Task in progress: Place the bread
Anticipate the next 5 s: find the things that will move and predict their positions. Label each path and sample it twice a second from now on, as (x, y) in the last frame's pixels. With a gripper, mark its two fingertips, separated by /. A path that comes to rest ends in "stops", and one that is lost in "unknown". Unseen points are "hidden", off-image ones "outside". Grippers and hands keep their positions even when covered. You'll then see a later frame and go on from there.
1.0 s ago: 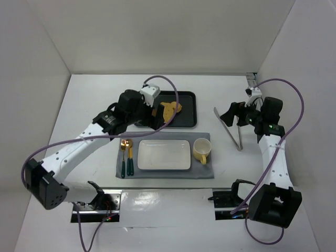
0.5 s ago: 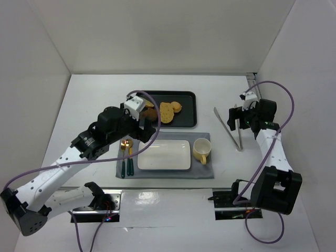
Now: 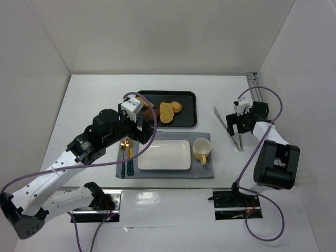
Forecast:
metal tongs: (233, 128) (233, 128) (235, 124) (237, 116) (211, 97) (185, 91) (167, 92) (161, 99) (160, 102) (160, 102) (165, 105)
left gripper: (149, 120)/(136, 119) (149, 120)/(136, 119) (149, 120)/(136, 119) (149, 120)/(136, 119) (148, 119)/(136, 117) (139, 115)/(127, 114) (137, 113)/(125, 113) (135, 111)/(124, 112) stops
right gripper: (230, 133)/(242, 132) (229, 136)/(240, 133) (233, 132)/(240, 130) (235, 124)/(241, 123) (214, 104)/(218, 100) (188, 96)/(191, 91) (168, 96)/(170, 91) (160, 104)/(163, 99) (160, 106)/(162, 101) (161, 105)/(163, 101) (168, 108)/(169, 104)

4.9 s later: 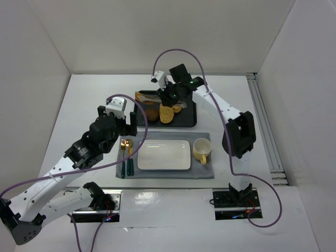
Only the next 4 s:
metal tongs: (162, 101) (179, 124) (187, 145) (187, 150) (194, 133) (226, 112) (235, 124) (235, 126) (237, 131)
narrow oval bread slice: (144, 98) (156, 122) (164, 148) (165, 157) stops
left gripper: (133, 112)/(122, 112) (133, 112)/(122, 112) (134, 112)/(123, 112) (134, 112)/(123, 112) (134, 112)/(123, 112) (134, 112)/(123, 112) (139, 116)/(128, 115) (144, 117)/(133, 116) (145, 118)/(134, 117)
right gripper: (164, 104)/(166, 100) (183, 128)/(184, 123) (191, 148)/(190, 142) (190, 153)/(188, 146) (197, 139)/(198, 131) (228, 124)/(235, 120) (234, 131)/(242, 129) (232, 133)/(242, 132) (235, 134)/(248, 133)

